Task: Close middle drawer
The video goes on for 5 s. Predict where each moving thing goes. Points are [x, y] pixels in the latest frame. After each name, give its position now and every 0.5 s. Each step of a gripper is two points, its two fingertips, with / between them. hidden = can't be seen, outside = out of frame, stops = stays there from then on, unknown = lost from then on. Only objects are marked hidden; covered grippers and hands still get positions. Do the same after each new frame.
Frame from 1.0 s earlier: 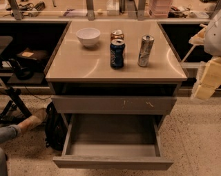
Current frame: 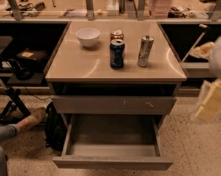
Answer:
robot gripper: [190, 53]/[196, 119] [187, 86]/[188, 151] [183, 124]/[180, 175] [182, 126]/[180, 175] [178, 133]/[176, 175] [172, 143]/[171, 175] [166, 152]/[166, 175] [166, 160]/[165, 175] [172, 171]/[170, 175] outside [159, 164]/[159, 175]

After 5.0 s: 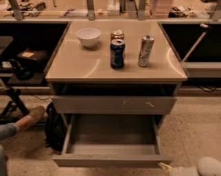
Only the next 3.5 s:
gray wooden drawer: [113, 140] [113, 138] [113, 135] [113, 134] [113, 132] [113, 128] [113, 123] [114, 117]
robot gripper: [159, 164]/[159, 175] [159, 161]/[158, 175] [156, 158]/[155, 175] [153, 156]/[153, 175] [151, 153]/[150, 175] [146, 150]/[147, 175] [144, 144]/[148, 175] [140, 130]/[142, 160]

